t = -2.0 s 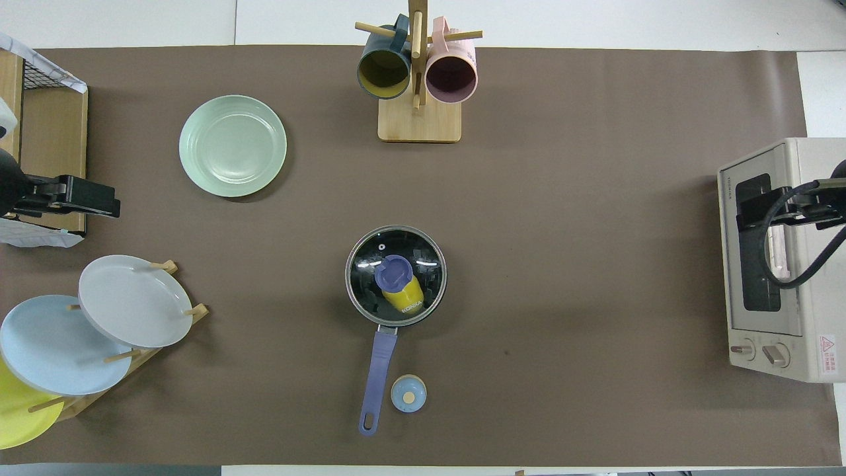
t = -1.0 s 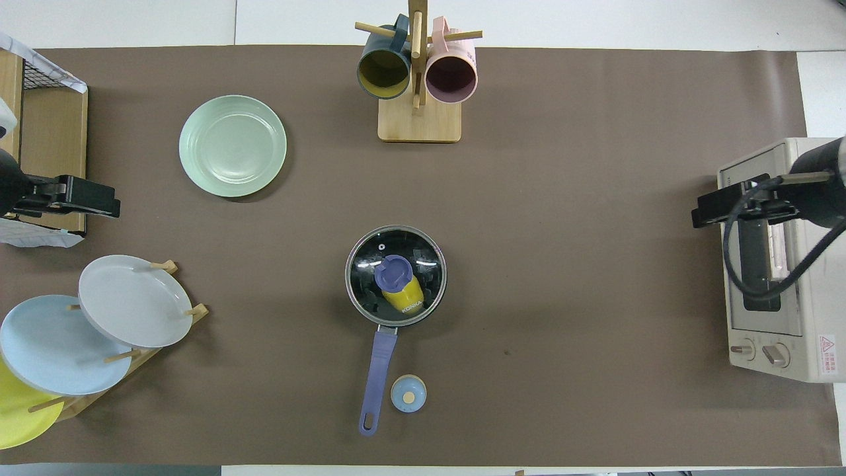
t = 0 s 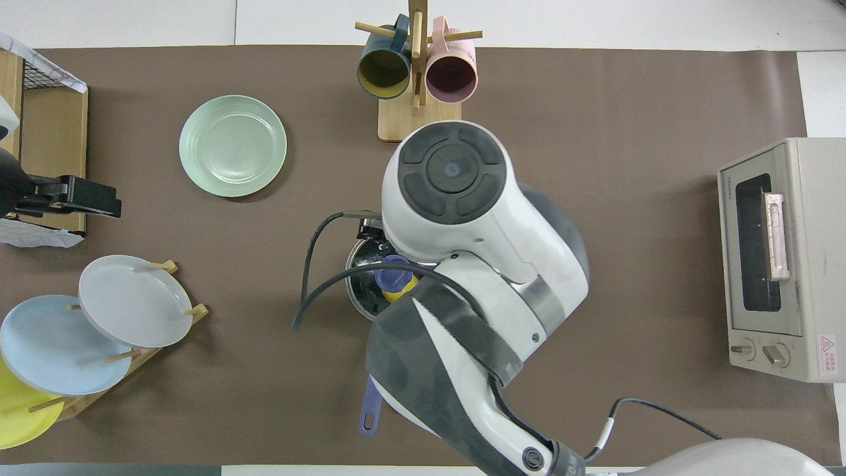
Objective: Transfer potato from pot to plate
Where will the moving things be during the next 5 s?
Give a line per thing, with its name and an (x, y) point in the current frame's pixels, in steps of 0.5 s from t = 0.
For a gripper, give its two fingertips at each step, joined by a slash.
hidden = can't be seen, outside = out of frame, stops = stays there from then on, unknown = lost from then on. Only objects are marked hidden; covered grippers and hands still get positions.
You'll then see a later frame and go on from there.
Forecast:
glass lid with blue knob: (395, 275) hidden hidden (395, 275) (395, 275) hidden hidden hidden (478, 209) (562, 187) (633, 177)
robot's left gripper: (110, 207)/(35, 207) (108, 199)/(33, 199) (108, 196)/(33, 196) (106, 196)/(31, 197) (108, 197)/(34, 198) (112, 201)/(38, 201) (113, 201)/(39, 201) (113, 201)/(39, 201) (134, 204)/(60, 208) (275, 234)/(210, 249) (367, 253)/(315, 278)
robot's right gripper: (446, 245)/(385, 236) (416, 271)/(359, 270) (418, 271)/(364, 272) (415, 276)/(363, 278) (415, 275)/(367, 277) (415, 272)/(373, 274) (412, 272)/(376, 273) (418, 258)/(380, 260) (487, 207)/(448, 213) (588, 172)/(552, 183) (659, 163)/(627, 179)

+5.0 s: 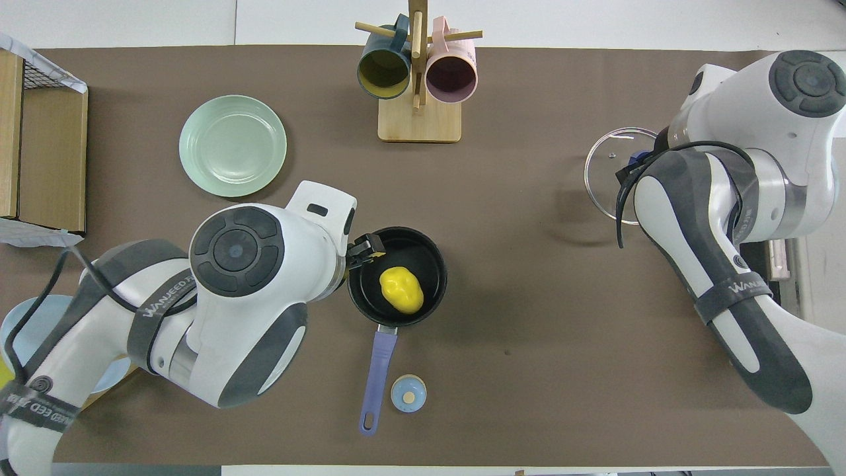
glass lid with blue knob: (633, 176) (637, 193) (636, 206) stops
yellow potato: (402, 290) (402, 290) (402, 290) (402, 290) (402, 290) (402, 290) (402, 287) (380, 275) (280, 214) (220, 165) (232, 145)
robot's left gripper: (363, 254)/(311, 279) (397, 248)/(353, 277) (406, 249)/(365, 279) (416, 259)/(376, 288) (419, 265)/(380, 294) (416, 269)/(380, 295) (410, 270)/(384, 290) (395, 255)/(365, 275) (293, 191)/(257, 207) (231, 147)/(195, 155) (241, 131)/(210, 134)
robot's right gripper: (656, 162)/(623, 177) (659, 181)/(629, 196) (657, 195)/(628, 209) (666, 192)/(625, 212) (712, 180)/(659, 194) (776, 207)/(714, 211) (808, 209)/(741, 211) (821, 225)/(751, 224) (831, 223)/(760, 221) (821, 219)/(750, 219) (822, 219)/(751, 220)

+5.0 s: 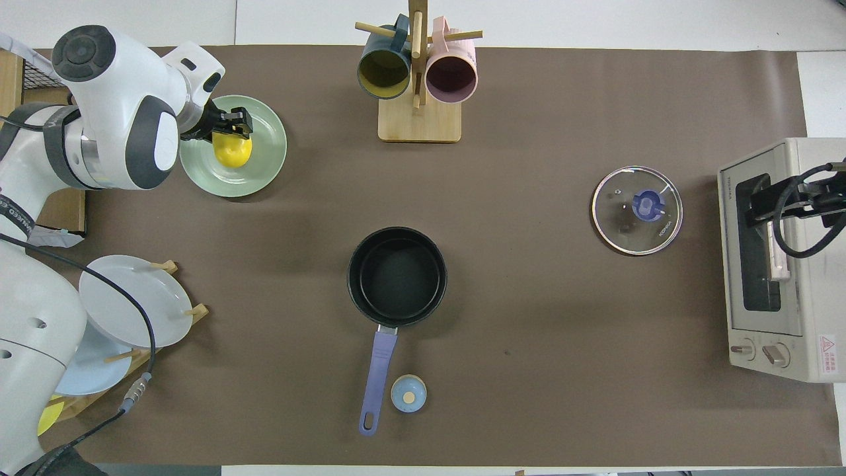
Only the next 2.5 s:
robot's left gripper: (241, 130)/(211, 134) (244, 128)/(203, 132) (234, 120)/(185, 125) (168, 121)/(105, 127) (126, 182)/(51, 189) (106, 202)/(31, 212)
robot's right gripper: (823, 219)/(751, 219) (835, 227)/(760, 228) (843, 225)/(767, 225) outside/(776, 217) stops

